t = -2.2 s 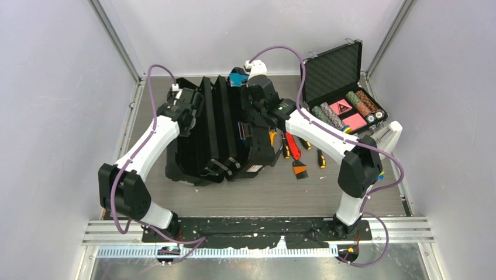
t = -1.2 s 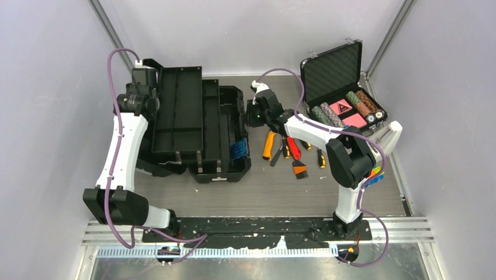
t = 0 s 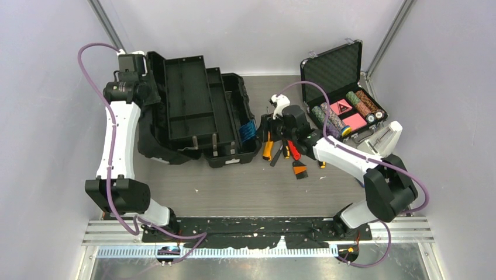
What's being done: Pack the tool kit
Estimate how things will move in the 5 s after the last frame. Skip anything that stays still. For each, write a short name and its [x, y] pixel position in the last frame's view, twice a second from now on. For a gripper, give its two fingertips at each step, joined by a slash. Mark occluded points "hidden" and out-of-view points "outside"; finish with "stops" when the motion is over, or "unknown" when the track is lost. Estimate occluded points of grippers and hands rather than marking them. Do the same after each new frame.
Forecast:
black cantilever toolbox: [198, 111] [206, 104] [211, 96] [200, 101] [203, 101] [204, 101] [201, 102] [192, 106] stops
robot's left gripper: [147, 99]/[154, 97] [158, 98]/[164, 95] [159, 70]/[161, 69] [150, 59]/[153, 58] [169, 105]/[189, 97] [192, 131]/[212, 127] [195, 136]/[215, 132] [201, 130]/[221, 129] [222, 99]/[243, 99] [234, 94]/[250, 95] [240, 99]/[248, 99]
robot's right gripper: [256, 133]/[268, 129] [243, 146]/[254, 136] [241, 151]/[251, 138] [242, 148]/[253, 136] [252, 115]/[270, 109] [252, 101]/[268, 98] [248, 109]/[260, 107] [235, 138]/[249, 133] [276, 131]/[293, 131] [272, 137]/[288, 136] [264, 136]/[278, 133]

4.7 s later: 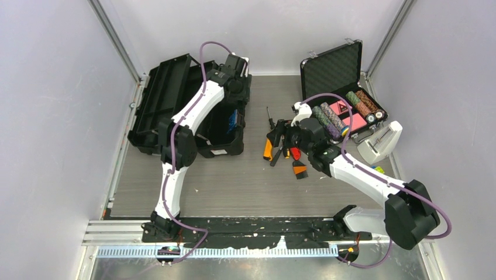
black cantilever toolbox: [190, 108] [188, 107] [183, 105] [175, 105] [171, 105] [169, 105] [168, 105] [168, 105] [170, 109] [180, 123] [187, 125]
long yellow and black screwdriver: hidden hidden hidden hidden hidden [208, 146] [208, 146] [213, 146] [253, 138] [263, 137] [264, 137]
robot's left gripper: [240, 98]/[248, 99] [241, 101]/[246, 101] [227, 91]/[232, 91] [213, 91]/[218, 91] [199, 87]/[204, 88] [194, 85]/[199, 85] [191, 84]/[196, 85] [191, 85]/[196, 85] [198, 89]/[203, 90] [226, 128]/[230, 128] [238, 135]/[242, 135]
robot's right gripper: [268, 135]/[283, 133] [260, 135]/[274, 130] [244, 143]/[254, 134] [219, 153]/[227, 141] [205, 151]/[214, 141] [209, 149]/[213, 145] [212, 151]/[214, 149] [226, 155]/[226, 155] [268, 158]/[268, 158] [266, 149]/[277, 146] [266, 135]/[282, 134]

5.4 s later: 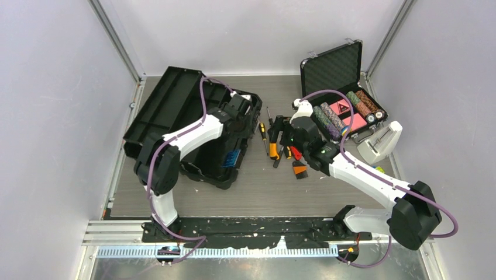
black cantilever toolbox: [192, 126] [197, 124] [201, 123] [201, 123] [201, 124] [198, 126] [199, 129] stops
robot's left gripper: [246, 136]/[251, 136] [249, 123]/[262, 121] [217, 79]/[240, 76] [154, 114]/[181, 110] [138, 141]/[166, 135] [128, 153]/[155, 143] [128, 151]/[155, 140] stops
robot's right gripper: [270, 131]/[287, 131] [275, 128]/[294, 128] [263, 123]/[283, 123] [247, 123]/[263, 123] [244, 130]/[256, 127] [235, 124]/[245, 120] [240, 128]/[251, 124] [246, 119]/[261, 111] [255, 145]/[265, 141] [272, 153]/[278, 152] [286, 144]/[300, 143]

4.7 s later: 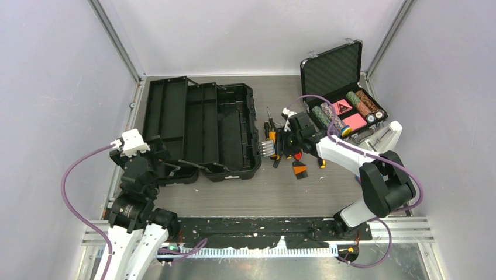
yellow and black screwdriver: [287, 145] [287, 145] [287, 145] [287, 145] [287, 145] [287, 148] [287, 150] [288, 149] [289, 149] [282, 135] [246, 130]
robot's left gripper: [131, 149]/[158, 140] [132, 149]/[159, 139] [135, 143]/[162, 136] [130, 150]/[157, 141] [130, 150]/[157, 141] [131, 149]/[158, 141] [132, 149]/[159, 140] [143, 144]/[170, 138] [163, 130]/[189, 130] [172, 125]/[198, 127] [154, 132]/[182, 132]
robot's right gripper: [274, 152]/[282, 151] [285, 134]/[306, 131] [287, 132]/[308, 130] [286, 138]/[296, 138] [280, 137]/[287, 137] [278, 140]/[285, 140] [279, 144]/[285, 144] [281, 147]/[286, 146] [285, 145]/[289, 145] [277, 128]/[281, 128] [239, 121]/[243, 121]

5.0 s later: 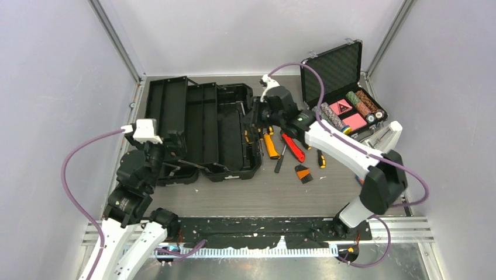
yellow and black screwdriver: [248, 130] [230, 134] [229, 137] stops
yellow and black screwdriver: [268, 121] hidden hidden [268, 121] [270, 122] [272, 123] [262, 117] [240, 128] [235, 137] stops
robot's left gripper: [155, 130]/[182, 130] [142, 134]/[170, 130] stops
robot's right gripper: [243, 121]/[247, 121] [228, 128]/[232, 129] [228, 123]/[241, 124] [269, 110]/[281, 112] [266, 126]/[276, 126] [269, 128]/[274, 128] [263, 112]/[269, 112] [232, 132]/[238, 132] [230, 139]/[240, 138] [255, 118]/[268, 116] [297, 140]/[310, 141]

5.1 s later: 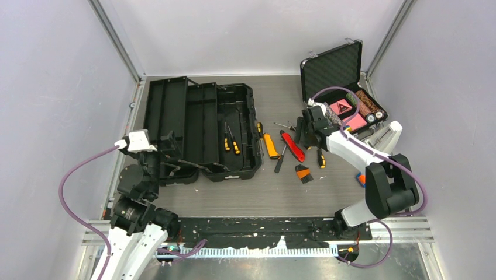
yellow and black screwdriver: [301, 138] [302, 137] [302, 136] [300, 122] [277, 121] [239, 132] [241, 138] stops
yellow and black screwdriver: [320, 155] [320, 155] [320, 155] [320, 155] [320, 155] [320, 155] [320, 155] [320, 155] [320, 154] [314, 149] [291, 124]
robot's right gripper: [297, 140]/[311, 142] [301, 144]/[313, 145] [301, 144]/[306, 144] [304, 135]/[310, 135] [265, 128]/[271, 127] [240, 140]/[246, 140] [242, 135]/[254, 133] [303, 146]/[318, 148] [315, 162]/[328, 166] [314, 158]/[320, 160] [281, 127]/[287, 127]

